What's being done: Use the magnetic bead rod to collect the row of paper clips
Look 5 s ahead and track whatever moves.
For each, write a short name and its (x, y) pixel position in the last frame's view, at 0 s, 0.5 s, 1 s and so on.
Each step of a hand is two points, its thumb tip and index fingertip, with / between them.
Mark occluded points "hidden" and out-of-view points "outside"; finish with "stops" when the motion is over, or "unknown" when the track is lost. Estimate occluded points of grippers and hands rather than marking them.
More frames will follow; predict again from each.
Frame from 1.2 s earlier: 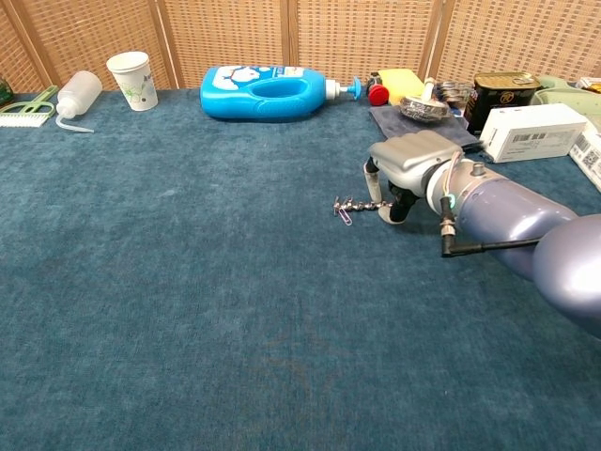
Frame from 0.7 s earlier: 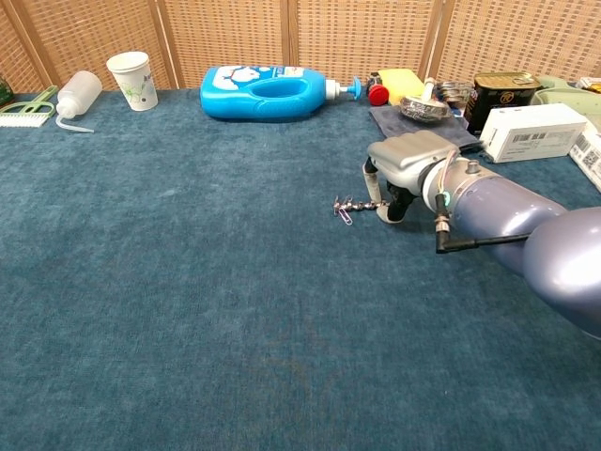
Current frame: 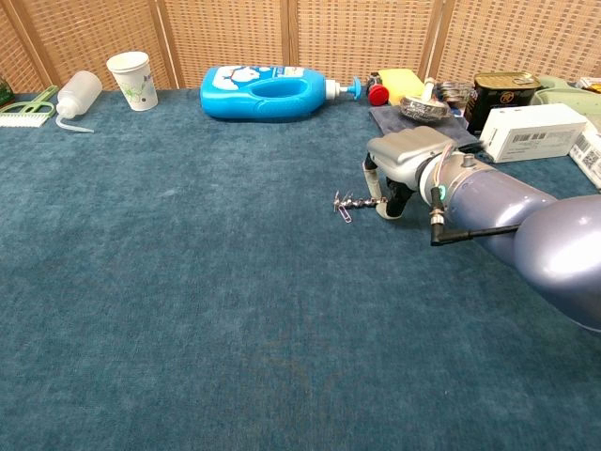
magnetic bead rod: (361, 203) (362, 186) (365, 155) (440, 160) (482, 174) (494, 192) (510, 169) (546, 169) (574, 197) (568, 180) (511, 142)
paper clip: hidden hidden (476, 210) (476, 210) (476, 210) (476, 210) (487, 191) (518, 192) (555, 212) (544, 200) (487, 165)
paper clip: hidden hidden (539, 210) (539, 210) (539, 210) (539, 210) (539, 210) (539, 210) (546, 208) (539, 197) (482, 162)
cluster of paper clips: (343, 207) (342, 195) (344, 166) (418, 174) (460, 185) (471, 201) (485, 179) (517, 179) (553, 203) (543, 189) (486, 154)
five-fingered robot hand: (380, 205)/(377, 197) (377, 185)/(375, 178) (384, 153)/(380, 145) (458, 159)/(453, 151) (499, 172)/(495, 164) (511, 192)/(507, 183) (527, 169)/(523, 161) (562, 169)/(559, 161) (599, 196)/(594, 188) (589, 179)/(584, 171) (531, 141)/(527, 133)

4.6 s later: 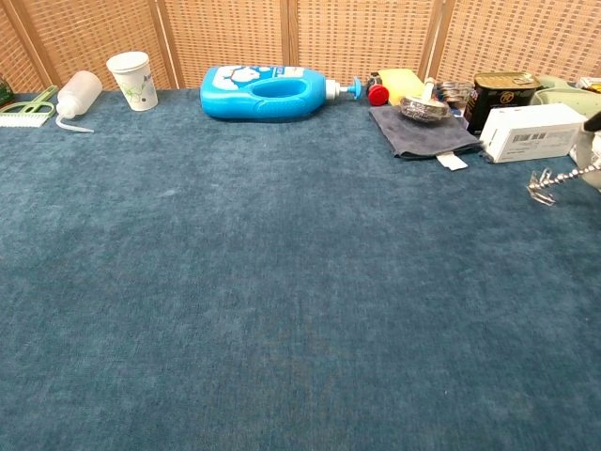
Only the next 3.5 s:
magnetic bead rod: (566, 177) (497, 133) (424, 144) (417, 171) (424, 183) stops
paper clip: (542, 197) (473, 157) (407, 166) (402, 192) (408, 193) stops
paper clip: (537, 195) (469, 154) (402, 163) (397, 189) (403, 190) stops
cluster of paper clips: (541, 186) (472, 146) (406, 155) (401, 182) (406, 187) stops
five-fingered robot hand: (587, 176)/(582, 167) (516, 133)/(513, 124) (441, 142)/(438, 134) (430, 167)/(427, 160) (469, 126)/(465, 104) (555, 71)/(554, 52) outside outside

